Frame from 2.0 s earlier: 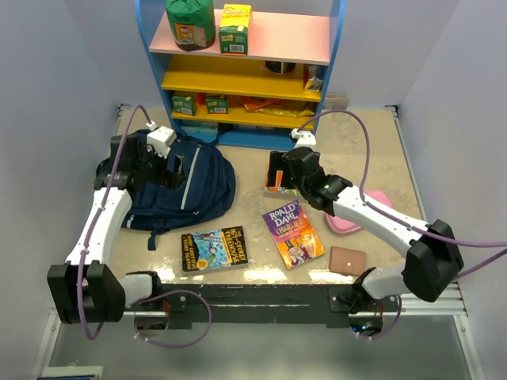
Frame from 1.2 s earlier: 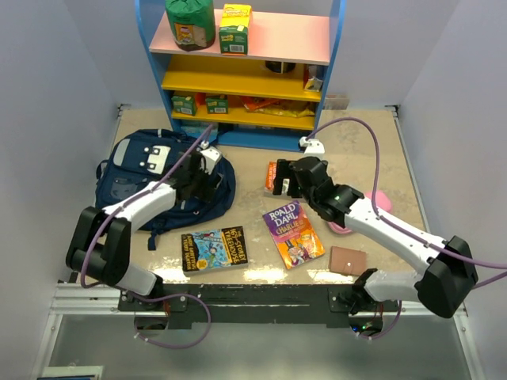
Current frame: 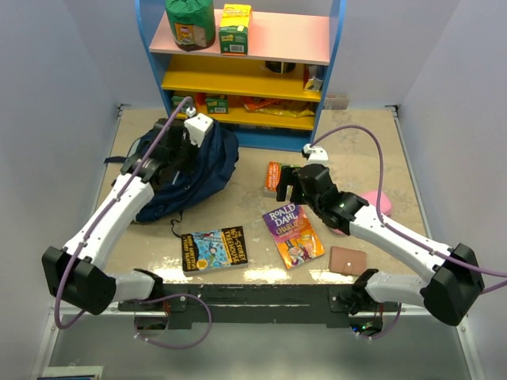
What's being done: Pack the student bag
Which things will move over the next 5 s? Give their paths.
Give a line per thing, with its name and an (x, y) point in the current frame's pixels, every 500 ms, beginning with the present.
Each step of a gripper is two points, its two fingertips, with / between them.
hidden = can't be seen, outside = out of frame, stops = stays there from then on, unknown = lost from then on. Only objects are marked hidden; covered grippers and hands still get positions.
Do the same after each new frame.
navy blue backpack: (183, 170) (200, 203) (210, 224) (209, 220) (208, 223) (206, 224) (206, 224) (205, 224) (202, 226) (201, 226) (211, 219)
robot's left gripper: (190, 157)/(191, 157) (189, 201)/(189, 202) (190, 238)/(190, 239) (190, 232)/(190, 233) (188, 234)/(188, 234) (188, 235)/(188, 235) (188, 234)/(188, 234) (188, 235)/(188, 235) (184, 238)/(184, 238) (184, 236)/(184, 236) (190, 226)/(190, 226)
robot's right gripper: (278, 187)/(303, 187) (276, 180)/(301, 180) (264, 187)/(286, 184) (253, 228)/(270, 212) (244, 229)/(258, 210) (243, 227)/(245, 223) (243, 231)/(243, 231) (246, 232)/(253, 220) (237, 239)/(242, 224) (236, 240)/(236, 239) (239, 245)/(239, 245)

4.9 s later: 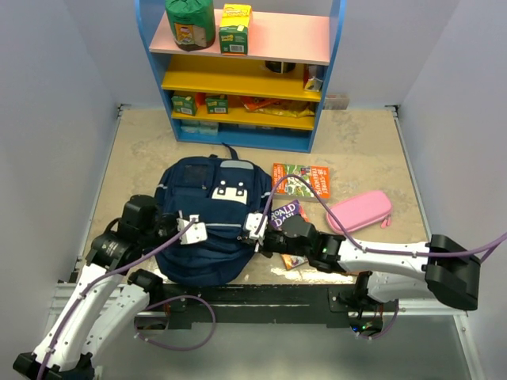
navy blue backpack: (212, 220) (210, 216) (179, 213) (184, 208) (192, 207) (195, 206) (197, 204) (199, 203) (200, 202) stops
robot's left gripper: (190, 226)/(190, 226) (188, 223)/(188, 223) (180, 224)/(181, 224) (189, 222)/(189, 222) (195, 215)/(201, 227) (186, 210)/(189, 230) (180, 216)/(181, 238) (186, 211)/(188, 230) (192, 224)/(192, 228) (195, 224)/(196, 228) (195, 225)/(197, 229)
robot's right gripper: (240, 242)/(240, 242) (226, 246)/(226, 246) (217, 214)/(217, 214) (216, 219)/(216, 219) (210, 222)/(210, 222) (213, 223)/(213, 223) (228, 215)/(228, 215) (232, 213)/(232, 213) (232, 215)/(232, 215) (215, 232)/(215, 232) (202, 238)/(202, 238)

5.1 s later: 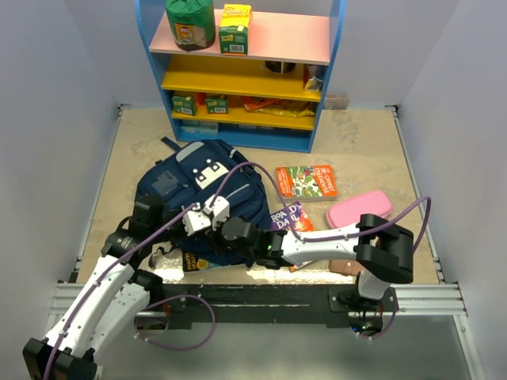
robot's left gripper: (195, 224)/(196, 228) (196, 215)/(198, 221) (190, 207)/(194, 217) (208, 190)/(219, 217) (222, 191)/(231, 218) (234, 195)/(242, 223) (294, 229)/(292, 257) (329, 235)/(328, 261) (339, 247)/(337, 272) (341, 250)/(340, 264) (340, 252)/(340, 254)
robot's right gripper: (201, 237)/(201, 237) (211, 229)/(223, 219) (272, 217)/(299, 218) (306, 241)/(331, 251) (308, 206)/(335, 218) (328, 213)/(351, 228) (354, 156)/(376, 180) (368, 157)/(390, 179) (367, 157)/(391, 176) (365, 159)/(387, 174) (364, 158)/(386, 172)

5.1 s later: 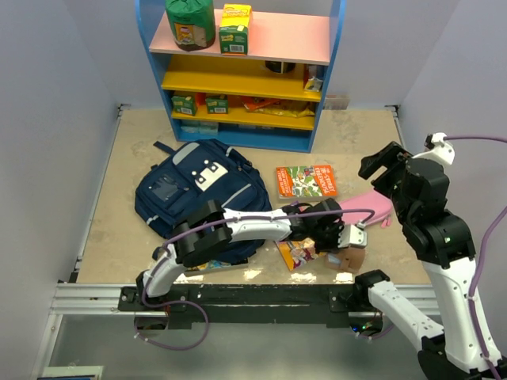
brown leather wallet: (346, 258) (316, 206) (299, 227) (292, 232) (292, 232) (291, 232) (288, 231) (290, 216) (276, 201) (251, 196) (234, 198)
robot's left gripper: (337, 249)/(337, 251) (304, 203)/(305, 205) (282, 213)/(289, 237) (260, 183)/(271, 204) (236, 197)/(245, 221) (225, 198)/(235, 218) (219, 199)/(229, 215) (223, 202)/(223, 202) (222, 198)/(222, 198) (220, 191)/(220, 192) (222, 194)/(222, 194)
robot's right gripper: (365, 157)/(387, 171) (359, 157)/(382, 171) (335, 182)/(359, 193) (306, 205)/(326, 213) (296, 219)/(314, 225) (296, 224)/(306, 228) (302, 227)/(302, 227) (300, 210)/(300, 210) (286, 188)/(286, 188) (255, 183)/(255, 183) (249, 191)/(249, 191)

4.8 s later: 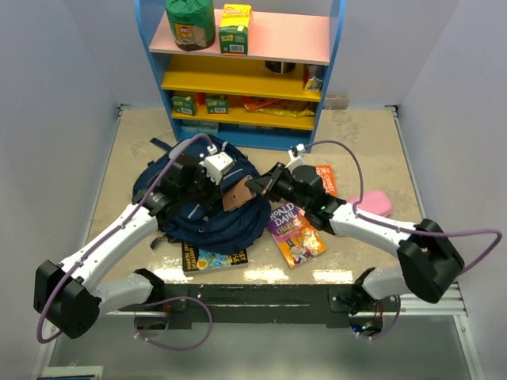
brown leather wallet: (238, 194) (229, 203) (224, 207) hidden hidden hidden hidden hidden hidden hidden hidden
robot's left gripper: (221, 192)/(221, 192) (225, 198)/(226, 198) (225, 197)/(226, 198) (206, 171)/(217, 185) (191, 198)/(198, 213) (182, 194)/(190, 210) (180, 188)/(190, 206) (186, 210)/(191, 227) (195, 210)/(198, 227) (201, 217)/(202, 229) (202, 223)/(202, 224)
robot's right gripper: (247, 183)/(247, 183) (234, 195)/(234, 195) (228, 198)/(240, 203) (218, 238)/(234, 236) (199, 246)/(214, 242) (207, 242)/(219, 239) (209, 236)/(216, 234) (214, 234)/(214, 234) (215, 232)/(216, 232) (209, 229)/(209, 229) (211, 228)/(211, 228)

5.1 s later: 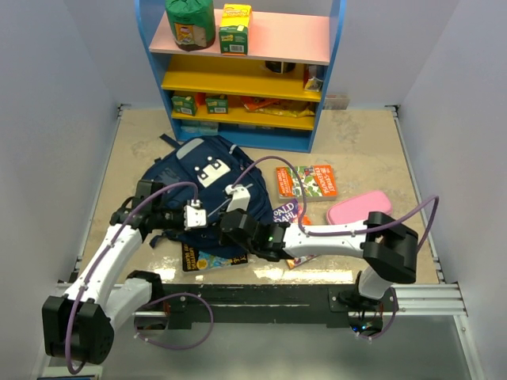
navy blue backpack: (208, 196) (205, 196) (196, 196) (192, 196) (204, 194) (203, 195) (201, 196) (200, 199) (206, 214) (206, 217) (202, 223)
black and blue Treehouse book: (215, 249) (215, 249) (215, 249) (215, 249) (215, 249) (215, 249) (215, 249) (208, 253) (190, 261) (189, 262) hidden
robot's left gripper: (202, 223)/(202, 224) (199, 222)/(199, 222) (194, 222)/(194, 223) (192, 225)/(192, 225) (205, 202)/(207, 232) (221, 179)/(233, 204) (234, 188)/(242, 214) (236, 201)/(236, 202) (225, 228)/(224, 229) (215, 223)/(215, 224) (207, 234)/(207, 235)
robot's right gripper: (216, 227)/(216, 226) (230, 216)/(230, 216) (243, 200)/(243, 200) (246, 189)/(246, 189) (257, 191)/(257, 191) (254, 190)/(254, 190) (250, 192)/(250, 192) (246, 199)/(246, 199) (247, 190)/(254, 189) (252, 204)/(266, 200) (247, 213)/(258, 200)

